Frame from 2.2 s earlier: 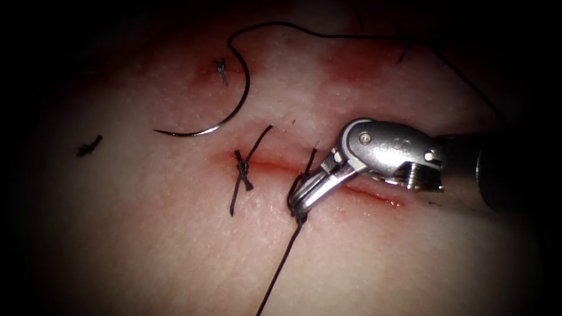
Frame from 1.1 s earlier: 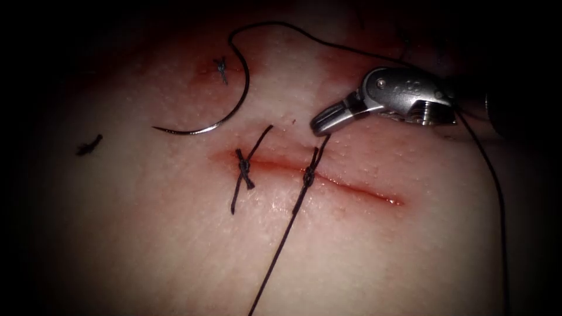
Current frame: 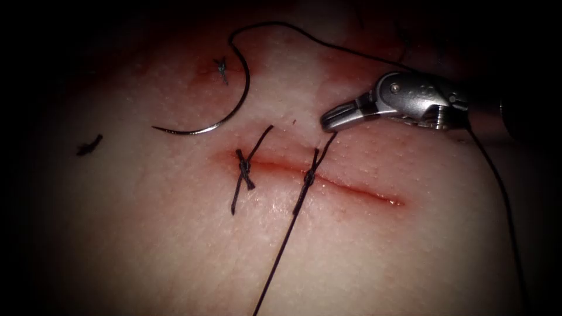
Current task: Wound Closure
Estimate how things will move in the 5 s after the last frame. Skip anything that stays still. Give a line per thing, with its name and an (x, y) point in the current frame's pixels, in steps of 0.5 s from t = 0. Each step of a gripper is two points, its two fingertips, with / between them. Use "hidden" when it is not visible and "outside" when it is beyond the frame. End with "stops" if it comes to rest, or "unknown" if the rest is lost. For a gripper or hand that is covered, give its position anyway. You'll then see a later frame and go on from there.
long black suture thread: (454, 105) (430, 54) (405, 162) (406, 133) (401, 105) (403, 127) (404, 132) (404, 127) (404, 124) (408, 118) (408, 116)
left gripper: outside (250, 279)/(250, 297) (316, 163)/(314, 180) (362, 115)/(359, 129) (348, 95)/(346, 106) (312, 122)/(311, 131) (313, 160)/(312, 169) (327, 157)/(326, 167) (328, 152)/(327, 160) (345, 138)/(343, 148) (341, 145)/(340, 154)
right gripper: (321, 121)/(326, 130) (348, 89)/(348, 140) (326, 125)/(318, 172) (308, 136)/(301, 155) (290, 146)/(287, 156) (292, 128)/(288, 136) (305, 121)/(301, 129) (327, 121)/(309, 136) (348, 115)/(319, 130) (345, 118)/(321, 128) (333, 121)/(314, 130)

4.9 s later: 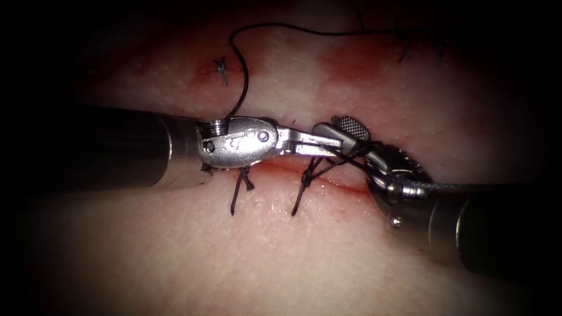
long black suture thread: (408, 116) (408, 117) (405, 123) (404, 115) (397, 79) (404, 48) (408, 64) (408, 81) (379, 37) (373, 26) (373, 25)
short black suture tail: (335, 130) (324, 136) (326, 131) (314, 152) (297, 185) (289, 197) (284, 205) (280, 209) (287, 219) (288, 222) (289, 224)
left gripper: (342, 144)/(341, 153) (337, 150)/(335, 158) (318, 157)/(316, 166) (306, 117)/(305, 126) (320, 51)/(319, 60) (347, 16)/(347, 24) (344, 12)/(344, 20) (345, 16)/(345, 24) (327, 3)/(327, 4) outside outside
right gripper: (336, 118)/(314, 128) (321, 130)/(311, 136) (324, 128)/(319, 134) (313, 148)/(308, 156) (295, 186)/(291, 195) (287, 197)/(283, 206) (281, 203)/(277, 212) (278, 207)/(273, 216) (299, 214)/(277, 255) (314, 161)/(288, 204) (309, 120)/(281, 156)

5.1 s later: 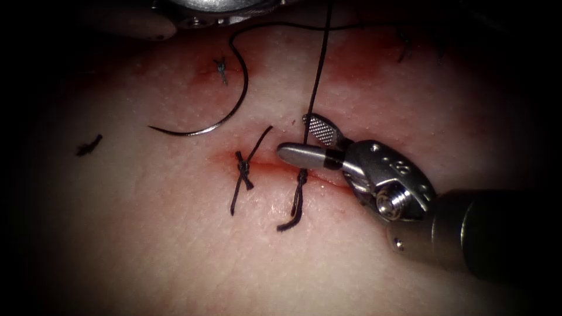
long black suture thread: (373, 25) (373, 25) (373, 25) (377, 28) (399, 37) (457, 70) (413, 162) (400, 149) stops
short black suture tail: (289, 225) (290, 226) (290, 226) (290, 226) (290, 226) (290, 226) (290, 226) (290, 226) (290, 226) (289, 222) (284, 204)
left gripper: outside (358, 0)/(360, 0) (361, 0)/(363, 3) (367, 0)/(369, 1) (443, 0)/(444, 7) (487, 22)/(478, 86) (338, 11)/(333, 128) (195, 117)/(193, 226) (247, 170)/(249, 240) (288, 211)/(293, 245) (284, 198)/(285, 208)
right gripper: (306, 116)/(278, 150) (284, 111)/(257, 144) (270, 114)/(244, 149) (276, 110)/(251, 149) (311, 160)/(285, 206) (299, 197)/(270, 248) (296, 204)/(269, 255) (316, 255)/(291, 315) (337, 226)/(315, 285) (352, 200)/(331, 258) (342, 189)/(320, 248)

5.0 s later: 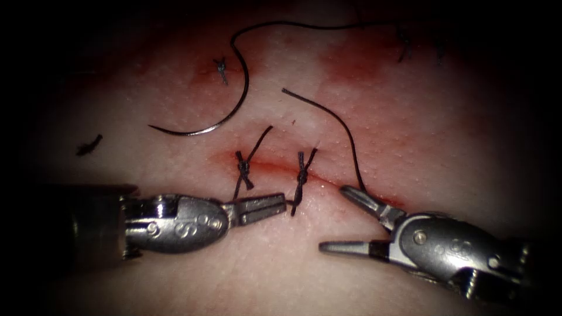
short black suture tail: (284, 204) (283, 204) (282, 205) (283, 205) (246, 194) (159, 182) (111, 179) (93, 202) (76, 213) (79, 198) (86, 198)
frayed black thread scrap: (90, 147) (90, 147) (90, 147) (90, 147) (90, 147) (90, 147) (90, 150) (89, 153) (87, 151) (86, 155) (86, 157)
left gripper: (284, 198)/(285, 208) (283, 198)/(285, 208) (282, 198)/(284, 209) (284, 200)/(286, 210) (243, 194)/(245, 204) (153, 183)/(155, 193) (102, 171)/(106, 190) (81, 172)/(87, 212) (56, 167)/(65, 218) (49, 150)/(60, 204) (48, 148)/(55, 206)
right gripper: (342, 189)/(320, 248) (302, 170)/(288, 226) (263, 152)/(256, 205) (254, 152)/(248, 175) (278, 155)/(259, 192) (334, 185)/(320, 214) (345, 228)/(341, 240) (325, 246)/(316, 274) (322, 237)/(308, 288) (322, 240)/(308, 292) (322, 248)/(308, 296)

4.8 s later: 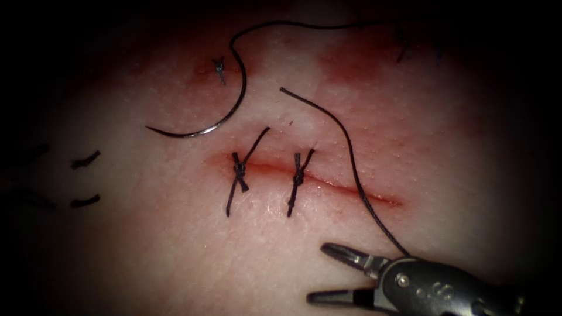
curved suture needle: (221, 116) (221, 116) (221, 116) (221, 116) (221, 116) (229, 101) (280, 86) (331, 108) (349, 142) (357, 157) (369, 165)
long black suture thread: (400, 149) (400, 149) (400, 149) (402, 142) (435, 108) (443, 104) (442, 101) (440, 97) stops
left gripper: (48, 148)/(55, 206) outside (128, 92)/(139, 177) (160, 96)/(164, 161) (188, 104)/(187, 142) (191, 116)/(191, 126) (239, 105)/(240, 117) (282, 134)/(286, 148) (300, 165)/(304, 179) (306, 181)/(310, 195) (304, 178)/(312, 214)
right gripper: (321, 247)/(306, 298) (324, 249)/(310, 294) (351, 241)/(348, 252) (410, 221)/(407, 231) (487, 191)/(485, 201) (525, 185)/(523, 194) (489, 171)/(488, 180) (469, 101)/(449, 127) (417, 86)/(389, 113) (389, 90)/(370, 108) (382, 93)/(373, 105)

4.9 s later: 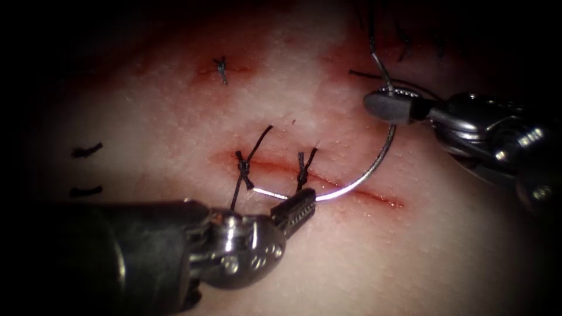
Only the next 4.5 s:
curved suture needle: (362, 165) (395, 164) (406, 147) (404, 162) (399, 165) (393, 166) (389, 173) (383, 179) (376, 181) (368, 183)
long black suture thread: (439, 97) (443, 95) (448, 84) (446, 102) (445, 107) (440, 106) (421, 116) (402, 123) (388, 123) (374, 123)
left gripper: (310, 191)/(314, 205) (294, 135)/(317, 239) (341, 119)/(371, 234) (346, 149)/(358, 233) (366, 172)/(369, 236) (381, 195)/(381, 222) (387, 208)/(387, 215) (388, 210)/(387, 217) (385, 209)/(384, 217) (382, 208)/(381, 216)
right gripper: (373, 92)/(364, 103) (409, 95)/(401, 109) (415, 83)/(410, 102) (414, 96)/(410, 119) (409, 100)/(407, 125) (406, 104)/(404, 128) (408, 89)/(395, 145) (405, 84)/(385, 149) (396, 94)/(379, 139) (387, 104)/(372, 129)

